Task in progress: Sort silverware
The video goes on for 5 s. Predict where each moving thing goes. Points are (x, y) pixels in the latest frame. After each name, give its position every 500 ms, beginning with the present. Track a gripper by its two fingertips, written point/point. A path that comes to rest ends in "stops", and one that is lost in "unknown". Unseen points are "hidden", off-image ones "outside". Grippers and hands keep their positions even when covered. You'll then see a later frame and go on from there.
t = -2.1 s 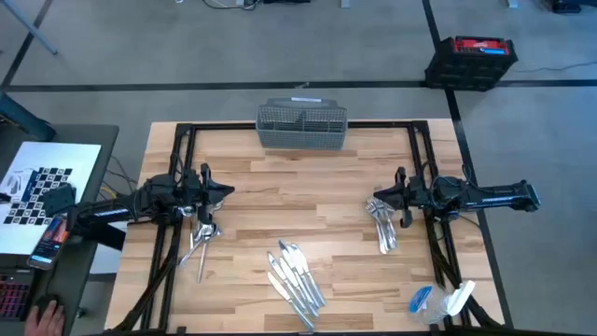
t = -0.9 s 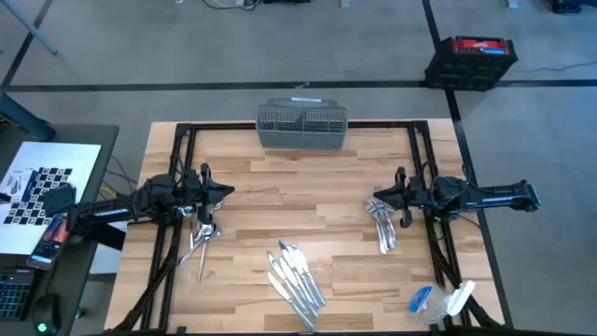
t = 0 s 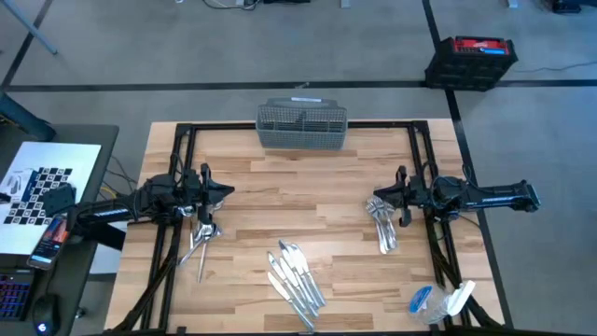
silver fork: (382, 223) (382, 223) (382, 223) (382, 223) (382, 223) (382, 224) (382, 226) (381, 216) (380, 197) (351, 152) (334, 130)
silver fork: (384, 220) (384, 220) (384, 220) (384, 220) (384, 220) (384, 221) (383, 223) (380, 219) (376, 213) stops
robot's right gripper: (374, 192)/(374, 192) (384, 175)/(384, 175) (401, 196)/(401, 196) (391, 195)/(395, 191) (391, 197)/(396, 192) (392, 205)/(397, 200) (387, 207)/(390, 204) (387, 207)/(387, 207) (386, 178)/(386, 178) (359, 127)/(359, 127) (343, 96)/(343, 96)

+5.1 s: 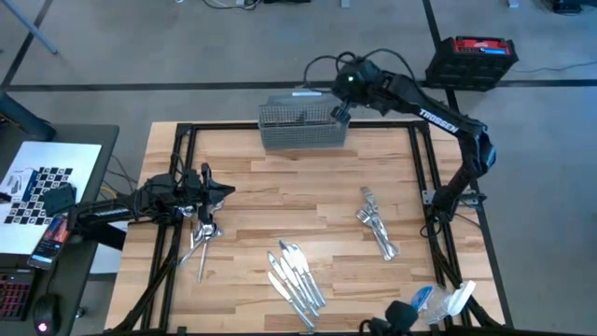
silver fork: (375, 212) (375, 212) (375, 212) (375, 212) (375, 212) (374, 211) (369, 204) (356, 171) (342, 139) (335, 122) (339, 128)
robot's right gripper: (343, 92)/(343, 92) (349, 89)/(349, 89) (347, 104)/(349, 101) (369, 154)/(375, 144) (370, 193)/(378, 186) (361, 200)/(370, 195) (360, 196)/(363, 192) (338, 128)/(342, 124) (328, 93)/(332, 91) (338, 97)/(353, 86) (375, 194)/(386, 182)

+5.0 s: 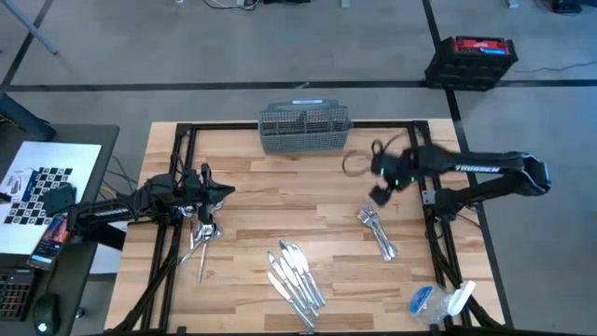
silver fork: (377, 231) (377, 231) (375, 229) (363, 195) (346, 144) (342, 132) (339, 121) stops
silver fork: (377, 233) (377, 233) (376, 233) (374, 233) (373, 233) (373, 233) (373, 233) (373, 233) (371, 235) (362, 218) (349, 157)
silver fork: (380, 229) (380, 229) (379, 228) (376, 225) (375, 223) (375, 223) (375, 223) (375, 223) (373, 223) (369, 225) (365, 226)
silver fork: (382, 229) (382, 229) (381, 226) (381, 222) (381, 219) (381, 219) (381, 219) (381, 219) (381, 219) (383, 217) (385, 215)
silver fork: (376, 234) (376, 234) (376, 234) (375, 234) (374, 234) (374, 234) (374, 234) (374, 234) (372, 236) (365, 253) (359, 275)
robot's right gripper: (375, 194)/(386, 182) (370, 220)/(382, 210) (372, 218)/(373, 217) (359, 199)/(359, 199) (352, 107)/(352, 107) (345, 101)/(345, 100) (363, 120)/(371, 110) (361, 223)/(367, 214) (361, 228)/(368, 219) (360, 218)/(360, 218) (341, 137)/(341, 137)

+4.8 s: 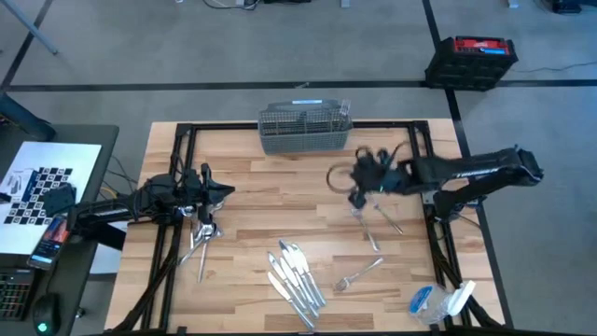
gray cutlery basket: (304, 127) (304, 127) (304, 127) (304, 127) (304, 127) (304, 127) (304, 127) (304, 127) (306, 130) (310, 136) (312, 139)
silver fork: (354, 189) (341, 109) (337, 118) (340, 124) stops
silver fork: (365, 226) (365, 226) (365, 226) (365, 226) (365, 226) (359, 216) (336, 160) (335, 104) (330, 119) (335, 133) (337, 134)
robot's right gripper: (351, 178)/(351, 178) (343, 88)/(343, 88) (334, 104)/(337, 103) (352, 144)/(358, 135) (361, 222)/(368, 214) (358, 224)/(361, 222) (334, 147)/(334, 147) (332, 100)/(332, 100) (333, 111)/(335, 109) (358, 144)/(367, 133) (381, 214)/(388, 204)

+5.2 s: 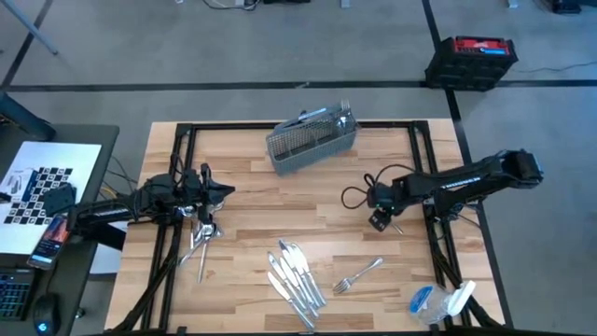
gray cutlery basket: (312, 139) (312, 139) (312, 139) (312, 139) (312, 139) (312, 139) (312, 139) (310, 133) (308, 127) stops
silver fork: (385, 215) (368, 205) (347, 127) (354, 110) (352, 116) (350, 121) (348, 125) (346, 124) stops
robot's right gripper: (377, 218)/(384, 210) (366, 206)/(366, 206) (347, 96)/(347, 96) (356, 105)/(356, 105) (348, 109)/(349, 109) (332, 136)/(335, 131) (301, 170)/(302, 169) (292, 158)/(292, 158) (300, 141)/(300, 141) (304, 174)/(304, 174) (363, 244)/(362, 236)

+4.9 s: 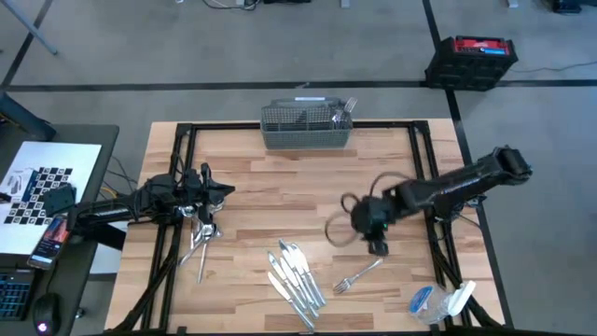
silver fork: (358, 275) (358, 275) (357, 267) (345, 165) (334, 111) (339, 119) stops
robot's left gripper: (234, 190)/(234, 190) (235, 190)/(235, 190) (234, 190)/(234, 190) (234, 190)/(234, 190) (235, 190)/(235, 190) (235, 190)/(235, 190) (235, 190)/(235, 190) (234, 190)/(234, 190) (232, 201)/(232, 201) (209, 233)/(210, 234) (199, 244)/(205, 247)
robot's right gripper: (359, 237)/(359, 232) (365, 276)/(361, 264) (361, 263)/(361, 262) (324, 136)/(324, 136) (336, 107)/(336, 107) (342, 105)/(344, 104) (343, 101)/(350, 94) (334, 163)/(337, 155) (331, 192)/(334, 184) (330, 215)/(331, 205) (328, 225)/(328, 215)

